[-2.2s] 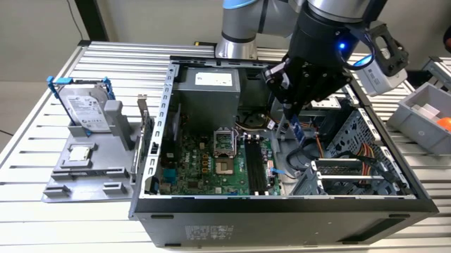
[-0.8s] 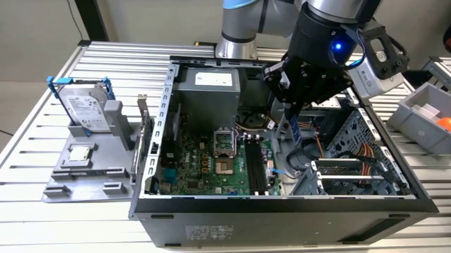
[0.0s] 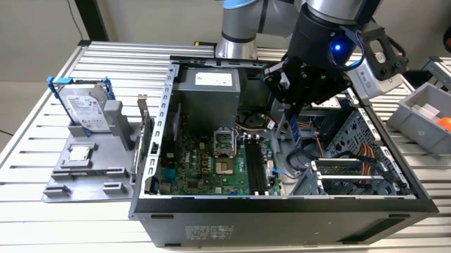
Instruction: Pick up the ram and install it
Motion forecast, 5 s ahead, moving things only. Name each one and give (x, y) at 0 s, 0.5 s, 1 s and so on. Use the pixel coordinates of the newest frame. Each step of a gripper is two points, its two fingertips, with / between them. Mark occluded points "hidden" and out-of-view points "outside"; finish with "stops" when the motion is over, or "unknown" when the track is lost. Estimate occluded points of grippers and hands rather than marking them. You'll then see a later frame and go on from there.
RAM stick: (291, 117) (289, 118) (288, 118) (287, 118) (286, 118) (286, 119) (285, 120) (284, 121) stops
gripper: (290, 116)/(290, 116) (289, 117)/(289, 117) (287, 117)/(287, 117) (286, 117)/(286, 117) (285, 116)/(285, 116) (285, 117)/(285, 117) (285, 118)/(285, 118) (284, 119)/(284, 119) stops

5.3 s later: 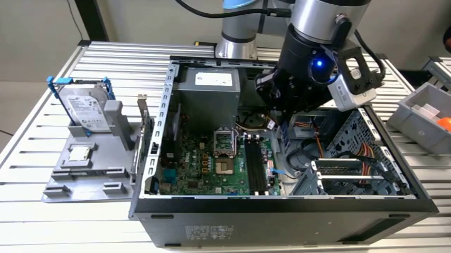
RAM stick: (283, 124) (283, 125) (283, 126) (282, 127) (282, 128) (281, 128) (281, 129) (281, 129) (280, 129) (280, 131) (279, 133)
gripper: (282, 122)/(282, 122) (281, 123)/(281, 123) (282, 124)/(282, 124) (281, 124)/(281, 124) (281, 125)/(281, 125) (280, 126)/(280, 126) (280, 126)/(280, 126) (280, 126)/(280, 126) (280, 126)/(280, 126) (279, 128)/(279, 128) (278, 130)/(278, 130)

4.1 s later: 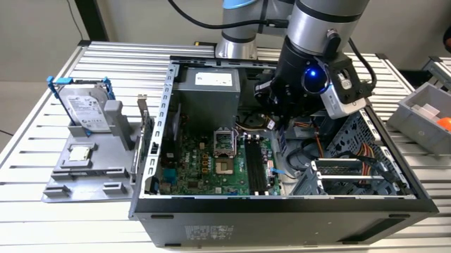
RAM stick: (280, 129) (279, 131) (279, 133) (278, 135) (278, 136) (277, 138) (277, 139) (276, 140) (275, 142) stops
gripper: (280, 127)/(280, 127) (279, 129)/(279, 129) (278, 131)/(278, 131) (278, 132)/(278, 132) (278, 133)/(278, 133) (277, 135)/(277, 135) (276, 137)/(276, 137) (276, 137)/(276, 137) (276, 138)/(276, 138) (275, 140)/(275, 140) (274, 143)/(274, 143)

